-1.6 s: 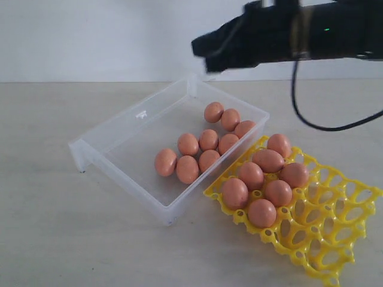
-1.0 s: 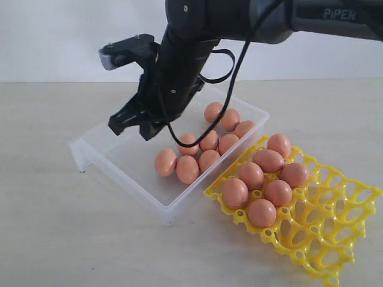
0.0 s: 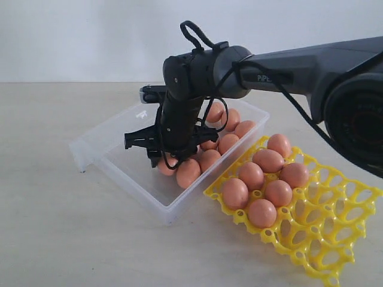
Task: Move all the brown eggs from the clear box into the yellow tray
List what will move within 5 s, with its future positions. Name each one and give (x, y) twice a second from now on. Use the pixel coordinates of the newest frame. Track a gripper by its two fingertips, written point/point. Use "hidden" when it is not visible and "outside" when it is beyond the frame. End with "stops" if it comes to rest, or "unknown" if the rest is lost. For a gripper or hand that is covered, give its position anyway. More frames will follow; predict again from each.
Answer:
brown egg: (167, 163) (254, 134) (341, 105) (378, 53) (325, 113) (307, 154) (302, 155) stops
robot's right gripper: (153, 163)/(175, 161) (150, 147)/(171, 141) (184, 98)/(208, 91) (382, 33)/outside (299, 115)/(306, 123) (288, 148)/(298, 151) (288, 148)/(299, 150) (287, 134)/(299, 138) (223, 112)/(223, 112) (215, 93)/(216, 92) (208, 121)/(227, 114)

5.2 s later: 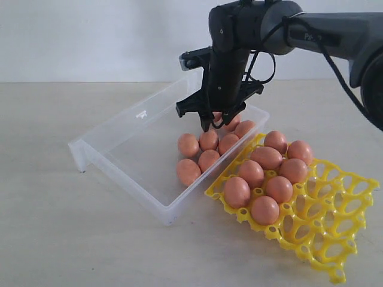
brown egg: (208, 141) (207, 142) (204, 128) (204, 111) (241, 96) hidden (332, 173) (321, 184) (305, 200) (293, 210) (293, 222)
brown egg: (188, 145) (176, 153) (170, 156) (170, 156) (172, 157) stops
robot's right gripper: (205, 128)/(224, 122) (194, 144)/(212, 140) (193, 144)/(210, 140) (187, 107)/(205, 104) (225, 78)/(246, 78) (256, 156)/(277, 149) (319, 100)/(329, 104) (296, 185)/(306, 174) (275, 198)/(287, 182) (271, 207)/(282, 193) (271, 214)/(284, 196)

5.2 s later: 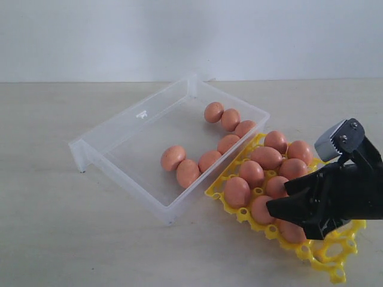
brown egg: (173, 158) (173, 158) (173, 158) (173, 158) (173, 158) (173, 158) (173, 159) (173, 164) (172, 171) (174, 172) (174, 176)
brown egg: (187, 173) (187, 173) (187, 173) (187, 173) (187, 173) (187, 173) (188, 174) (191, 177) (196, 180) stops
robot's right gripper: (269, 208)/(285, 190) (261, 152)/(266, 150) (219, 74)/(219, 74) (210, 68)/(210, 68) (214, 106)/(214, 106) (173, 128)/(200, 123) (160, 144)/(187, 147) (163, 156)/(178, 159) (168, 159)/(169, 158) (146, 149)/(161, 124) (166, 173)/(169, 145)

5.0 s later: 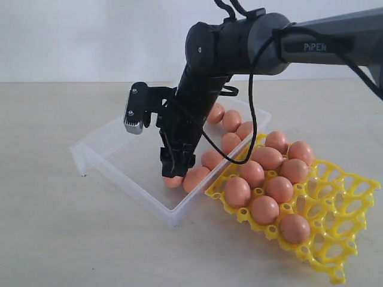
brown egg: (174, 176) (174, 173) (172, 171) (167, 138) hidden hidden hidden (337, 68) (319, 149) (307, 180) (310, 182)
brown egg: (212, 160) (212, 161) (206, 164) stops
robot's right gripper: (166, 172)/(168, 143) (152, 164)/(182, 155) (158, 180)/(182, 175) (148, 150)/(172, 143) (164, 92)/(190, 85) outside outside (323, 67)/(332, 63) (303, 154)/(310, 140) (293, 190)/(302, 170) (295, 193)/(308, 178)

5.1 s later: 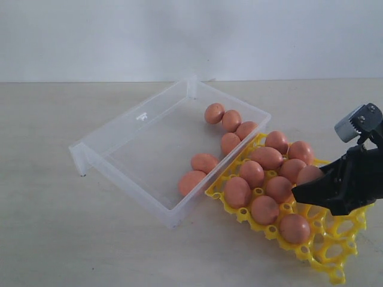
brown egg: (311, 182) (309, 195) (309, 203) stops
brown egg: (204, 163) (204, 163) (204, 163) (204, 163) (204, 163) (204, 163) (204, 163) (204, 163) (208, 163) (202, 134) (198, 81)
robot's right gripper: (295, 193)/(309, 179) (295, 205)/(308, 193) (292, 198)/(312, 188) (278, 152)/(292, 147) (205, 55)/(205, 55) (227, 92)/(227, 92) (199, 131)/(207, 113) (196, 158)/(205, 141) (198, 173)/(205, 159) (189, 149)/(197, 136) (178, 74)/(198, 67)

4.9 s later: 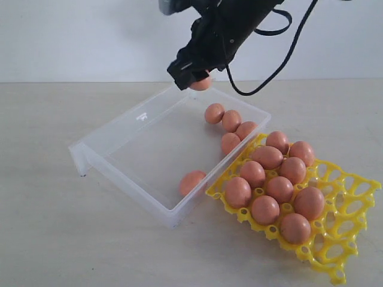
brown egg: (198, 81) hidden hidden (358, 58) (332, 125) (316, 174) (319, 185) stops
robot's right gripper: (179, 86)/(195, 75) (242, 45)/(267, 42) outside (347, 44)/(355, 52) (314, 136)/(324, 133) (297, 170)/(307, 165) (295, 167)/(309, 165) (287, 143)/(297, 144) (220, 48)/(221, 48) (238, 89)/(238, 89) (208, 106)/(222, 101)

